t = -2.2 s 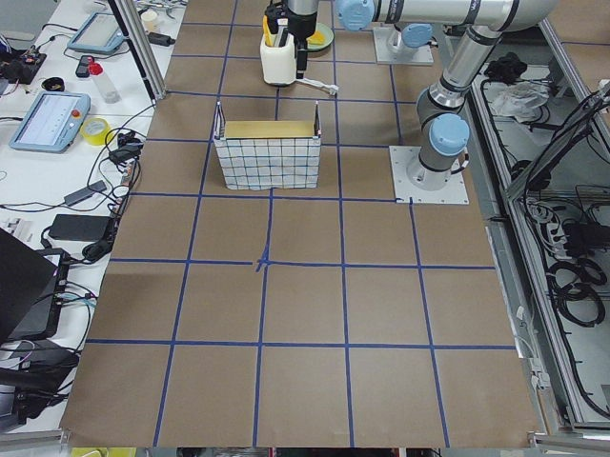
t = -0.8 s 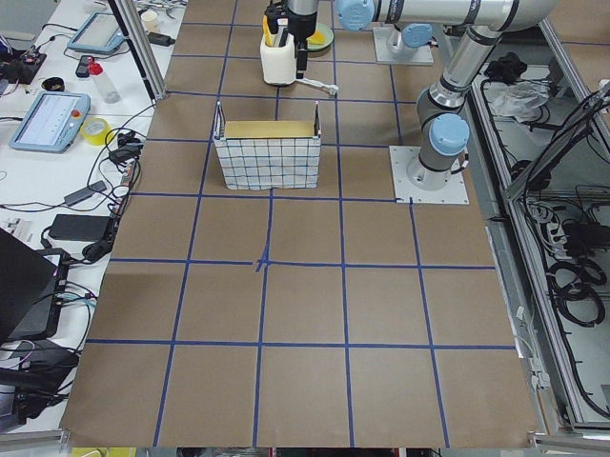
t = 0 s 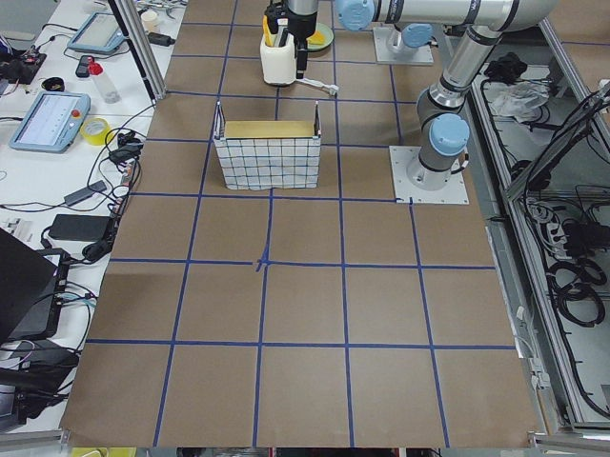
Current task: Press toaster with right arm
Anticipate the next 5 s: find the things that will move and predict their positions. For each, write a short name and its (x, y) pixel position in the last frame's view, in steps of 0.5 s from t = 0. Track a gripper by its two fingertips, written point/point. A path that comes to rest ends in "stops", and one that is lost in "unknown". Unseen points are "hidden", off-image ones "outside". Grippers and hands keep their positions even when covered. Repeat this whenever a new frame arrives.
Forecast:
robot's right gripper: outside outside outside outside outside outside (286, 0)/(286, 0) (282, 2)/(282, 2) (280, 3)/(280, 3) (280, 10)/(281, 10) (283, 18)/(283, 18)

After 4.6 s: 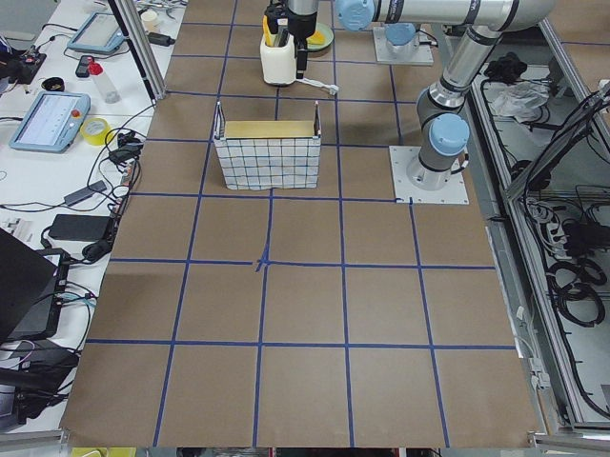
robot's right gripper: (282, 13)/(282, 13) (283, 18)/(283, 18) (282, 21)/(282, 21) (282, 24)/(282, 24) (283, 29)/(283, 29) (283, 28)/(283, 28) (278, 6)/(278, 5) outside outside outside outside

